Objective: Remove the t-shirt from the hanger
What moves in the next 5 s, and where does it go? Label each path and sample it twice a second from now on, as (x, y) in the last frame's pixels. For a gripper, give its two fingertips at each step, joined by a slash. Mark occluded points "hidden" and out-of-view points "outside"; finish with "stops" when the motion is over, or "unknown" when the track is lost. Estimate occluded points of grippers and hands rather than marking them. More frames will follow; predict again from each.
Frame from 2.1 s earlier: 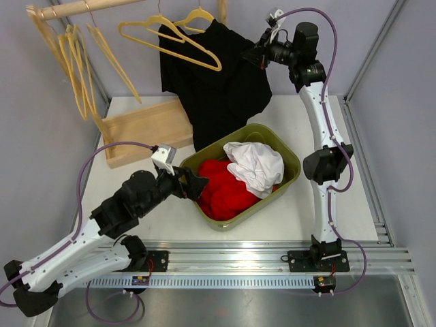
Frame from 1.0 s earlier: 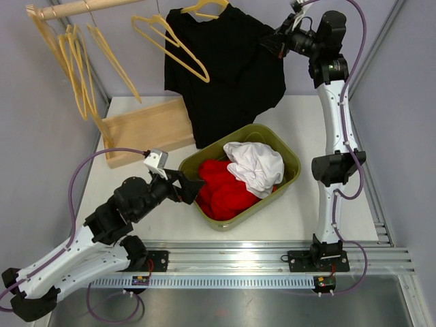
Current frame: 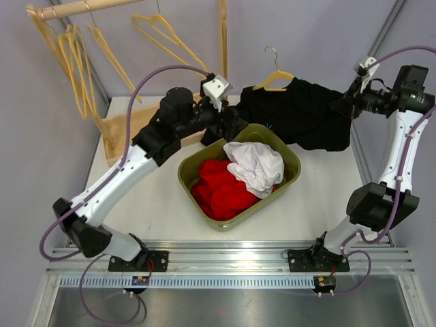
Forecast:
black t-shirt: (290, 114) (295, 123) (294, 125) (293, 123) (292, 121) (280, 107) (273, 102) (285, 120) (286, 123) (287, 128) (289, 131)
yellow t-shirt hanger: (284, 91) (283, 97) (281, 96) (281, 94) (281, 92) (276, 80) (278, 78) (292, 98) (292, 99) (293, 103) (295, 106)
robot's left gripper: (229, 104)/(248, 123) (230, 87)/(243, 106) (243, 84)/(251, 103) (248, 83)/(254, 101) (250, 104)/(251, 105) (246, 101)/(247, 102) (242, 96)/(242, 97) (252, 109)/(252, 110) (250, 106)/(250, 108) (250, 108)/(250, 109) (240, 80)/(253, 99)
robot's right gripper: (328, 104)/(328, 103) (333, 110)/(333, 109) (330, 111)/(330, 110) (326, 111)/(326, 110) (325, 110)/(326, 109) (323, 116)/(336, 99) (330, 103)/(349, 82) (292, 97)/(298, 70) (279, 110)/(281, 91) (279, 101)/(279, 101) (288, 104)/(288, 104)

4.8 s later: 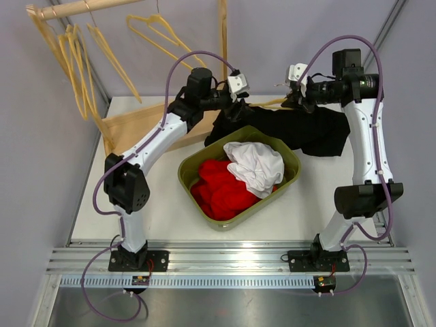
black t-shirt: (286, 128) (293, 134) (294, 136) (293, 136) (293, 137) (292, 139) (291, 140) (290, 138) (287, 141) (298, 142) (300, 144)
yellow t-shirt hanger: (294, 105) (296, 108) (296, 106) (297, 107) (300, 112) (304, 120) (304, 126) (304, 127) (296, 126) (307, 115) (307, 119)
yellow hanger: (168, 42) (168, 42) (168, 42) (167, 42) (163, 43) (157, 44) (154, 43) (153, 42) (156, 40) (127, 42) (121, 53)
robot's left gripper: (248, 95)/(253, 110) (236, 78)/(253, 82) (248, 109)/(266, 105) (257, 105)/(258, 105) (246, 108)/(246, 108) (240, 108)/(240, 108) (242, 105)/(242, 105) (242, 105)/(242, 105) (234, 113)/(234, 113) (217, 102)/(226, 95) (232, 103)/(244, 103)
robot's right gripper: (282, 103)/(282, 103) (289, 102)/(289, 102) (289, 99)/(289, 99) (289, 101)/(289, 101) (297, 109)/(297, 109) (303, 121)/(303, 121) (302, 126)/(302, 126) (306, 128)/(306, 128) (304, 129)/(304, 129) (317, 113)/(317, 113) (317, 116)/(317, 116)

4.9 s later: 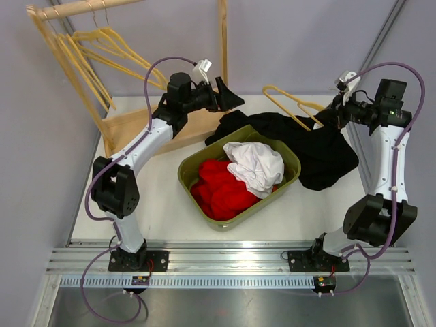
black t-shirt: (300, 142) (300, 148) (300, 139) (300, 140) (300, 141) (295, 137) (290, 132) (285, 126) (285, 127) (291, 125) (286, 136)
yellow t-shirt hanger: (309, 115) (300, 131) (300, 120) (297, 121) (294, 121) (284, 114) (275, 111) (265, 107) (264, 108) (252, 111) (242, 102)
yellow hanger: (114, 55) (112, 58) (114, 58) (112, 60) (110, 62) (105, 64) (107, 63) (110, 63) stops
yellow hanger: (89, 69) (93, 65) (87, 68) (81, 69) stops
yellow hanger: (80, 69) (81, 68) (76, 70) (69, 71) stops
robot's left gripper: (230, 101)/(242, 100) (245, 115)/(259, 129) (256, 104)/(261, 125) (263, 119)/(263, 120) (262, 121)/(262, 121) (250, 116)/(250, 116) (238, 106)/(238, 106) (240, 106)/(240, 106) (240, 108)/(240, 108) (226, 115)/(226, 115) (213, 109)/(213, 109)
robot's right gripper: (318, 113)/(318, 113) (298, 128)/(298, 128) (297, 115)/(297, 115) (295, 115)/(295, 115) (294, 118)/(294, 117) (301, 115)/(306, 99) (307, 123)/(313, 110) (283, 119)/(301, 107) (293, 106)/(294, 106) (333, 92)/(333, 92) (321, 117)/(321, 117)

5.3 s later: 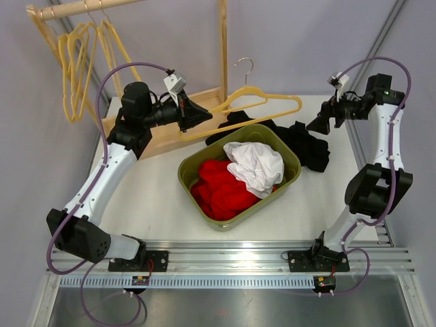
yellow t-shirt hanger: (243, 109) (241, 121) (236, 118) (235, 120) (239, 112) (230, 82) (204, 53) (182, 35) (184, 31) (187, 27) (190, 29)
robot's left gripper: (212, 114)/(212, 114) (212, 123)/(212, 123) (202, 121)/(202, 121) (200, 121)/(200, 122) (189, 102)/(199, 117) (161, 91)/(183, 112) (159, 148)/(179, 165) (157, 158)/(177, 171) (158, 159)/(178, 172) stops
robot's right gripper: (307, 127)/(317, 116) (283, 127)/(286, 104) (282, 132)/(283, 110) (283, 122)/(283, 122) (285, 126)/(285, 126) (288, 116)/(288, 116) (240, 76)/(240, 76) (217, 62)/(217, 62) (214, 62)/(214, 62) (213, 57)/(213, 57) (218, 57)/(218, 57)

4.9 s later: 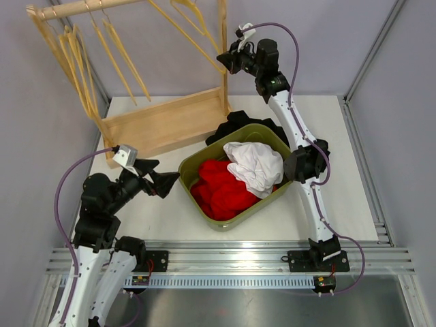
yellow t-shirt hanger: (190, 29) (190, 29) (198, 25) (202, 24) (203, 24) (203, 24) (202, 24) (202, 26) (202, 26) (198, 28) (195, 31)
robot's left gripper: (159, 161)/(179, 172) (161, 160)/(180, 169) (163, 154)/(180, 162) (162, 155)/(179, 162) (162, 156)/(178, 161) (161, 157)/(178, 163) stops
robot's right gripper: (218, 57)/(218, 57) (218, 58)/(218, 58) (221, 57)/(221, 57) (229, 54)/(229, 54) (228, 56)/(228, 56) (227, 57)/(227, 57) (227, 58)/(227, 58) (227, 57)/(227, 57) (227, 57)/(227, 57) (224, 60)/(224, 60) (223, 60)/(225, 59)

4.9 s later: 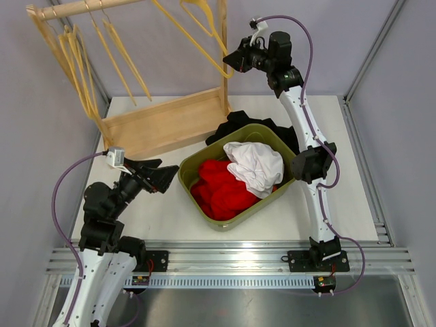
black t-shirt: (279, 139) (279, 139) (279, 139) (279, 139) (279, 139) (279, 139) (280, 139) (282, 119) (283, 93) stops
yellow t-shirt hanger: (195, 29) (205, 32) (213, 30) stops
robot's left gripper: (161, 160)/(177, 165) (160, 161)/(176, 167) (150, 164)/(170, 169) (138, 173)/(161, 172) (138, 179)/(161, 179) (141, 181)/(163, 180) (142, 180)/(164, 180) (143, 182)/(164, 182) (149, 179)/(169, 182) (183, 156)/(197, 165) (252, 122)/(270, 139)
robot's right gripper: (223, 60)/(224, 60) (221, 55)/(233, 49) (259, 42)/(275, 32) (295, 112)/(317, 107) (312, 136)/(339, 136) (306, 144)/(330, 139) (302, 146)/(310, 142) (318, 107)/(318, 107) (297, 46)/(297, 46) (280, 39)/(280, 39) (285, 47)/(285, 47)

